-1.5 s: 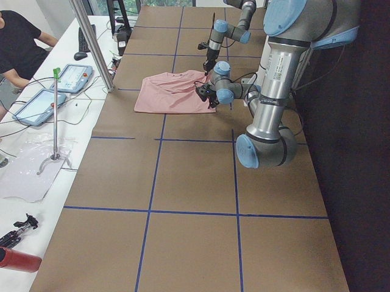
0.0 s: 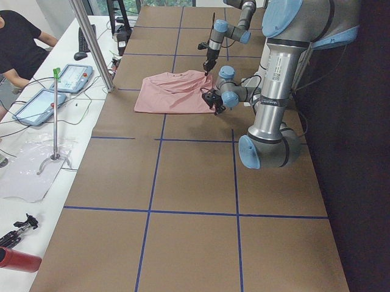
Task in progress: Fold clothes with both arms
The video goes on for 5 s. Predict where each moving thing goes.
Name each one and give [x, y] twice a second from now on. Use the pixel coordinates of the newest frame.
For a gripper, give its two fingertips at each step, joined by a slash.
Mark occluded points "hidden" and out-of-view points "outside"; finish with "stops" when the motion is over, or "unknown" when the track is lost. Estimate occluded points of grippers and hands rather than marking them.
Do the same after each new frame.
pink shirt: [175, 93] [180, 91] [186, 89] [184, 90] [178, 91] [175, 91] [173, 91] stops
robot's left gripper: [215, 114]/[210, 108] [213, 110]/[213, 110] [220, 93]/[220, 92] [199, 85]/[199, 85] [170, 93]/[170, 92] [155, 101]/[154, 101] [136, 114]/[136, 107] [137, 121]/[138, 113] [126, 152]/[131, 143] [131, 180]/[138, 168] [180, 204]/[183, 182]
robot's right gripper: [206, 77]/[206, 77] [206, 76]/[206, 76] [211, 67]/[211, 67] [188, 62]/[188, 62] [168, 64]/[168, 64] [159, 70]/[161, 69] [145, 67]/[151, 65] [145, 52]/[151, 48] [154, 24]/[157, 19] [168, 4]/outside [183, 4]/outside

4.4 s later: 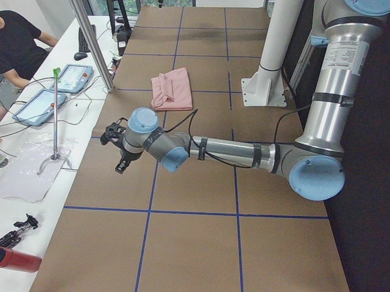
robot's left gripper: [123, 175]/[130, 165] [171, 197]/[175, 177] [183, 208]/[188, 187] [181, 205]/[187, 184] [181, 205]/[187, 184] [183, 205]/[188, 184] [184, 206]/[189, 184] [184, 207]/[189, 186] [184, 207]/[188, 186] [183, 205]/[187, 184] [181, 203]/[186, 182]
robot's right gripper: [163, 6]/[164, 2] [181, 3]/outside [184, 5]/[183, 0] [185, 7]/[184, 2] [189, 8]/[188, 3] [194, 7]/[193, 2] stops

